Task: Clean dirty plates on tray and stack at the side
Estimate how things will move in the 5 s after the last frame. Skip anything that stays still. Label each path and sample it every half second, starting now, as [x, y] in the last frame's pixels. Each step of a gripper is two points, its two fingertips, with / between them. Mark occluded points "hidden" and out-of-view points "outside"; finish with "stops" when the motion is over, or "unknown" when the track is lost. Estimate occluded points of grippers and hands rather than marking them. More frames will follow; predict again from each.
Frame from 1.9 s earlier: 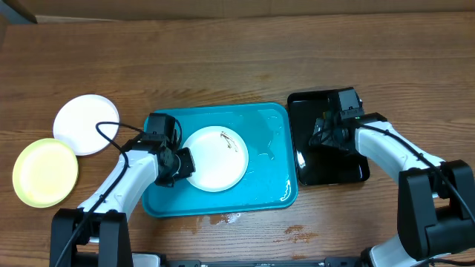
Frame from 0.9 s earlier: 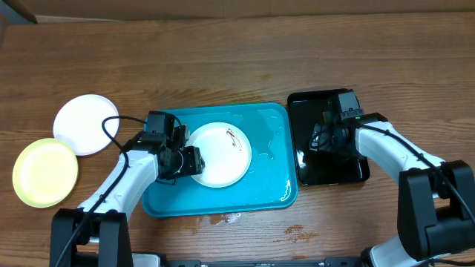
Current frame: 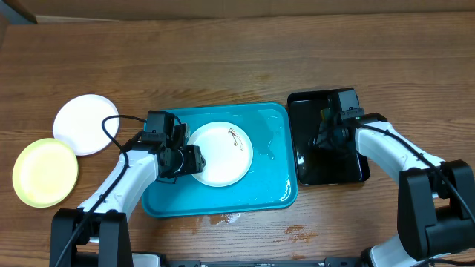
robot's right gripper: [319, 140]/[337, 143] [327, 141]/[336, 142] [316, 134]/[329, 135] [324, 129]/[347, 131] [321, 124]/[347, 124] [305, 131]/[326, 131] [310, 127]/[331, 129] [313, 133]/[335, 137] [314, 132]/[333, 135] [315, 136]/[334, 139] [317, 138]/[332, 140]

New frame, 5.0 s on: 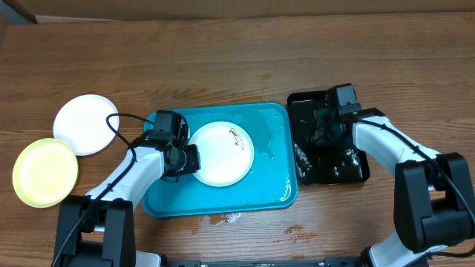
yellow and green sponge: [321, 124] [321, 124] [323, 126] [324, 128] [325, 128] [325, 129] [326, 132] [326, 132] [332, 126] [331, 127] [329, 130]
robot's right gripper: [316, 137]/[333, 140] [317, 138]/[332, 140] [315, 131]/[339, 134] [313, 119]/[337, 121] [315, 117]/[334, 119] [321, 135]/[335, 136] [318, 135]/[336, 137] [319, 131]/[332, 132] [332, 125]/[332, 125] [330, 126]/[330, 126] [329, 132]/[330, 132]

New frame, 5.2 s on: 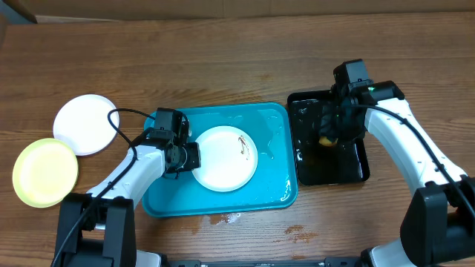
yellow and green sponge: [329, 131] [289, 120] [242, 134] [235, 139] [233, 142] [236, 142] [239, 144] [241, 145] [242, 144] [236, 139] [234, 132]
robot's right gripper: [328, 133]/[329, 133] [285, 123]/[285, 123] [243, 135]/[244, 135] [226, 129]/[227, 129] [229, 123]/[229, 123] [234, 126]/[234, 125] [235, 132]/[235, 132] [247, 152]/[247, 152] [244, 146]/[244, 146] [238, 137]/[239, 137] [234, 131]/[234, 131]

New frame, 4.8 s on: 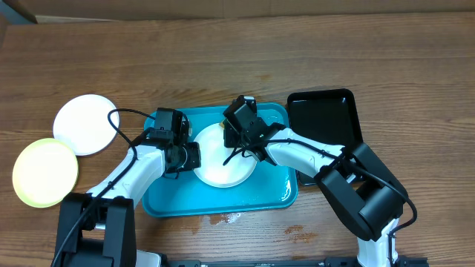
yellow and green sponge: [234, 136] [236, 133] [237, 138] [230, 139] [230, 133] [236, 126] [240, 130] [243, 132] [243, 131] [245, 131] [247, 132]
robot's right gripper: [234, 132]/[235, 132] [240, 126]/[240, 126] [236, 138]/[237, 137] [237, 140]/[238, 140] [232, 140]/[232, 140] [237, 127]/[237, 126] [243, 133]/[243, 132] [244, 130]/[247, 130] [236, 142]/[254, 137] [241, 149]/[246, 148] [246, 150]/[247, 150]

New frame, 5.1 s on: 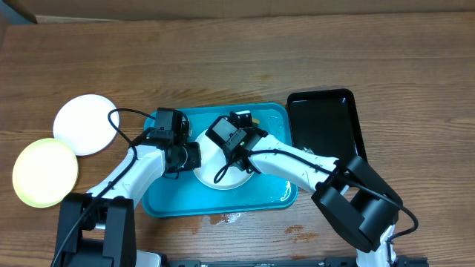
yellow and green sponge: [248, 133] [249, 132] [246, 133] [245, 133] [244, 133] [242, 133] [236, 131] [226, 128] [222, 104] [301, 107] [327, 135]
robot's left gripper: [193, 161]/[193, 161] [193, 161]/[193, 161] [193, 161]/[193, 161] [193, 161]/[193, 161] [193, 162]/[193, 162] [193, 161]/[193, 161] [193, 161]/[193, 161] [192, 161]/[192, 161] [192, 161]/[192, 161] [187, 164]/[198, 162] [191, 172]/[193, 171]
robot's right gripper: [247, 149]/[247, 149] [246, 149]/[250, 148] [241, 147]/[256, 145] [248, 146]/[249, 146] [246, 142]/[246, 142] [243, 136]/[244, 136] [239, 132]/[239, 132] [224, 128]/[224, 128] [223, 112]/[224, 112] [300, 119]/[301, 119] [330, 139]/[334, 140]

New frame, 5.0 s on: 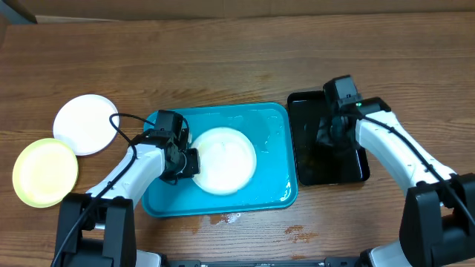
white plate with sauce stain: [223, 161] [215, 151] [219, 118] [231, 105] [240, 106] [216, 97] [149, 117] [73, 145] [31, 165] [41, 165] [46, 159]
yellow plate: [45, 173] [45, 173] [45, 173] [45, 173] [45, 173] [45, 173] [45, 173] [45, 173] [46, 173] [48, 168] [52, 162]
robot's left gripper: [191, 172]/[193, 171] [181, 153]/[181, 153] [176, 111]/[176, 111] [221, 93]/[221, 93] [223, 89]/[223, 89] [191, 89]/[192, 89] [79, 120]/[79, 120] [24, 186]/[24, 186] [28, 198]/[28, 198] [36, 202]/[36, 202] [50, 183]/[50, 183]
robot's right gripper: [330, 139]/[334, 140] [318, 144]/[345, 148] [317, 128]/[349, 132] [322, 125]/[354, 134] [326, 121]/[355, 133] stops

